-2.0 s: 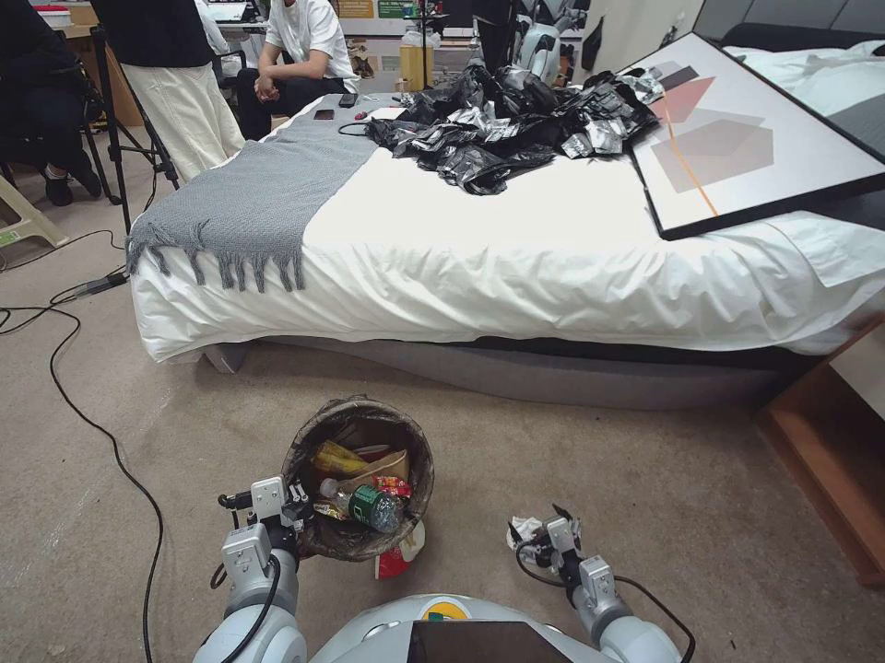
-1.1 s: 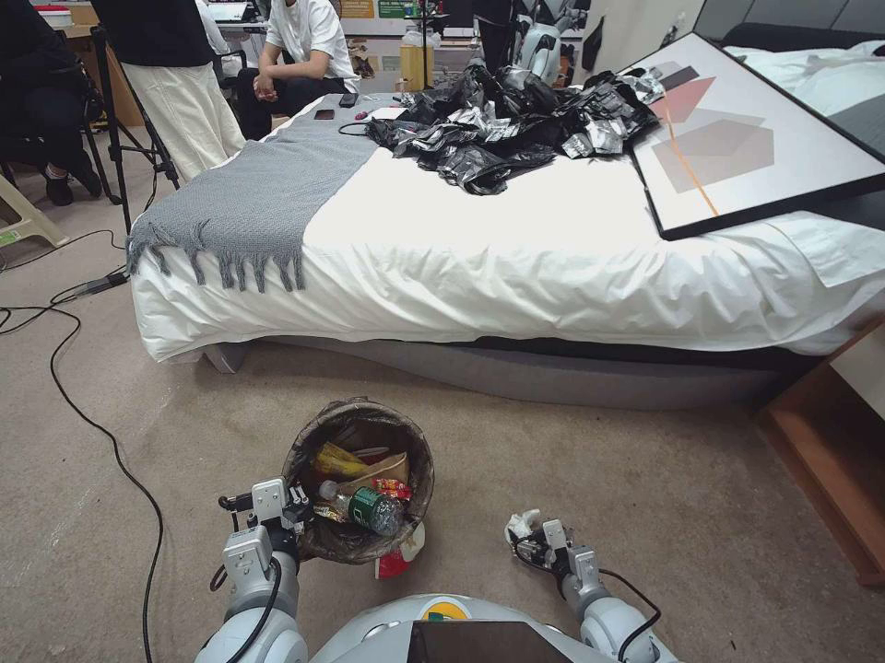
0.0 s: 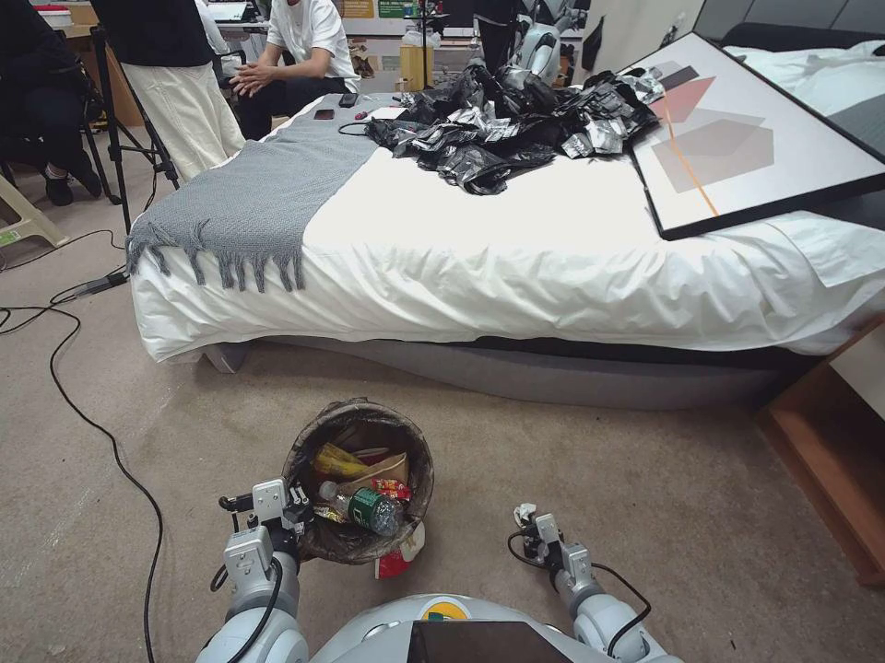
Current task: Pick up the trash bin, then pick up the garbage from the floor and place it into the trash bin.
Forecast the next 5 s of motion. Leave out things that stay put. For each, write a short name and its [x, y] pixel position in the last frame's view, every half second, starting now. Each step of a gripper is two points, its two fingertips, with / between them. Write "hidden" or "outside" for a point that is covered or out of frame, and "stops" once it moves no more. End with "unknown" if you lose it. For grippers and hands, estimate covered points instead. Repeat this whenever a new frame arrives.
crumpled white tissue: [526, 517] [520, 474] [438, 461] [385, 456] [379, 457] [370, 477] [351, 479] [342, 477] stops
crushed red and white paper cup: [397, 544] [397, 544] [397, 544] [397, 544] [397, 544] [397, 544] [397, 544] [397, 544] [397, 544] [407, 540] [440, 533]
robot's right gripper: [519, 514]/[519, 514] [517, 490]/[517, 490] [489, 411]/[488, 411] [392, 450]/[391, 450] [375, 459]/[367, 471] [392, 448]/[363, 491] [401, 443]/[364, 498] [411, 422]/[370, 477] [516, 370]/[460, 394] [541, 385]/[485, 400] [544, 376]/[487, 392]

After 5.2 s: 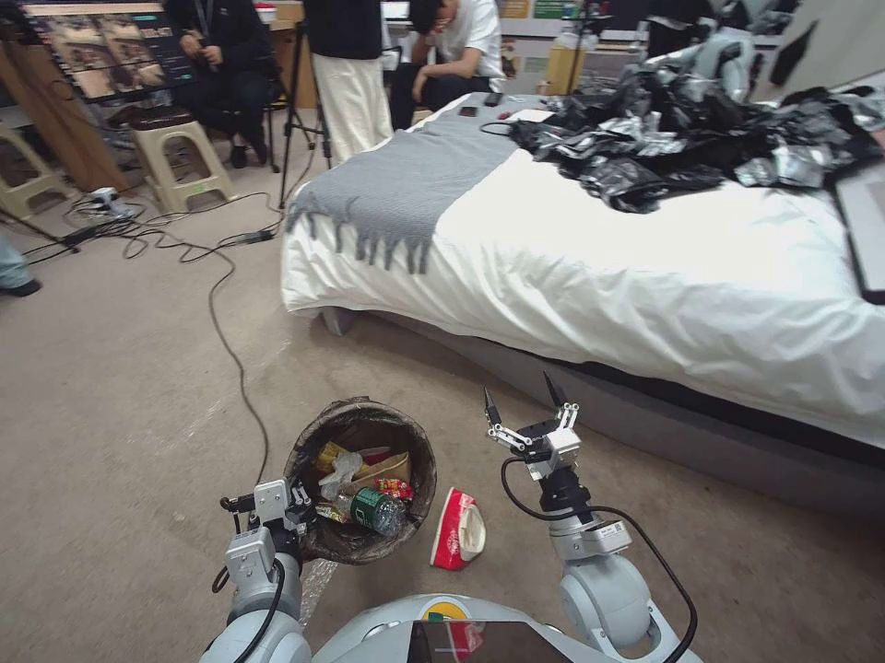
crushed red and white paper cup: [458, 530] [498, 540] [499, 541] [499, 541] [499, 541] [499, 541] [499, 541] [506, 555] stops
robot's right gripper: [544, 374]/[487, 389] [544, 371]/[487, 387] [545, 371]/[488, 387] [553, 456]/[504, 462] [546, 516]/[501, 526] [533, 527]/[490, 538] [522, 525]/[494, 532] [513, 534]/[508, 535] [517, 535]/[517, 535] [521, 503]/[510, 506] [542, 521]/[505, 532]

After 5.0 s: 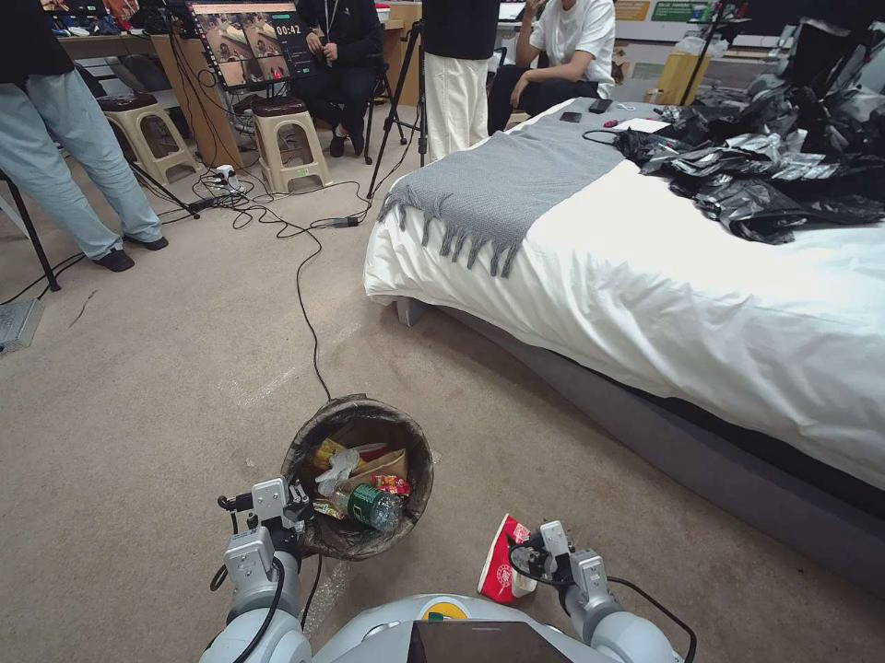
crushed red and white paper cup: [507, 561] [515, 567] [523, 573] [529, 575] [528, 562] [472, 420] [371, 424] [369, 446] [375, 456] [368, 458] [366, 460]
robot's right gripper: [542, 521]/[505, 532] [555, 542]/[511, 556] [547, 555]/[521, 563] [533, 559]/[533, 559] [533, 543]/[533, 543] [479, 402]/[479, 402] [397, 400]/[397, 400] [370, 430]/[370, 431] [380, 441]/[366, 465] [393, 440]/[363, 497] [472, 352]/[417, 393]

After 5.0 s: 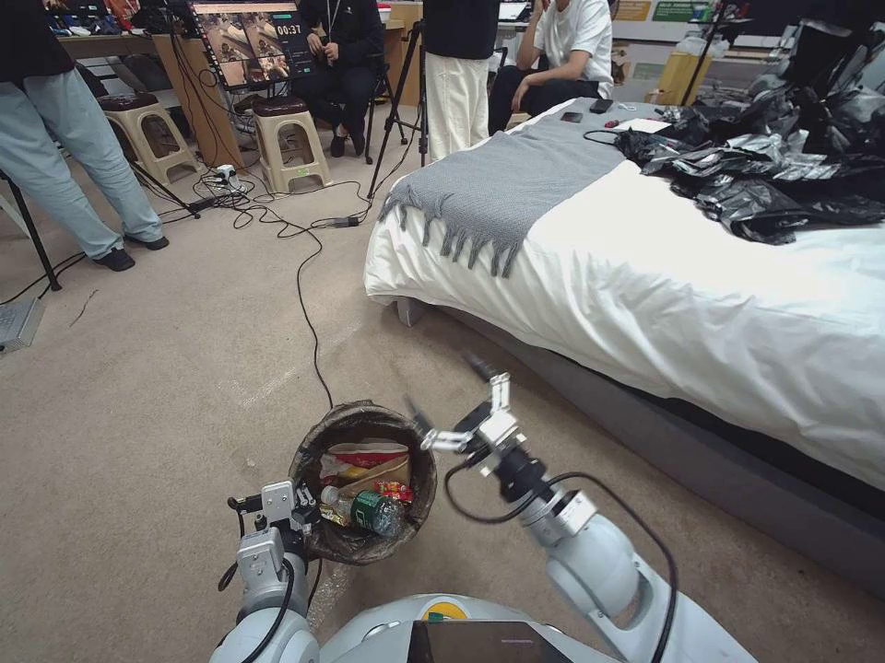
round trash bin with black liner: [364, 482] [357, 470] [350, 461] [344, 456] [339, 453] [340, 452] [347, 461] [376, 490] [376, 494] [375, 488] [382, 477]
crumpled white tissue: [336, 468] [329, 456] [322, 446] [317, 441] [311, 438] [312, 438] [319, 448] [353, 478] [361, 484] [366, 478] hidden
crushed red and white paper cup: [366, 460] [361, 448] [355, 438] [350, 432] [344, 428] [346, 430] [353, 439] [384, 468] [389, 477] [389, 472] [379, 471]
robot's left gripper: [300, 470]/[301, 470] [294, 459]/[294, 459] [287, 450]/[287, 450] [280, 446]/[280, 446] [273, 443]/[274, 443] [275, 443]/[275, 443] [284, 452]/[284, 452] [320, 482]/[320, 482] [329, 502]/[329, 502] [321, 498]/[343, 489] [303, 482]/[350, 462]
robot's right gripper: [472, 352]/[417, 393] [555, 361]/[496, 380] [550, 363]/[492, 382] [547, 365]/[490, 384] [537, 371]/[480, 391] [533, 372]/[477, 393] [529, 375]/[474, 396] [527, 379]/[471, 401] [523, 383]/[468, 406] [518, 387]/[463, 412] [514, 389]/[460, 415]

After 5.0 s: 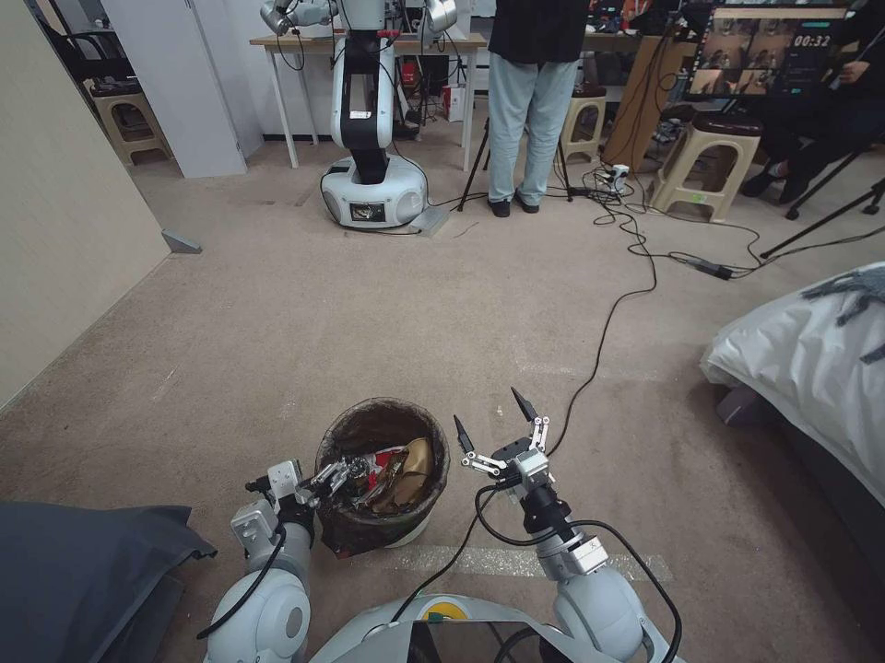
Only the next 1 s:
robot's left gripper: [303, 482]/[350, 462] [297, 467]/[346, 446] [275, 436]/[334, 426]

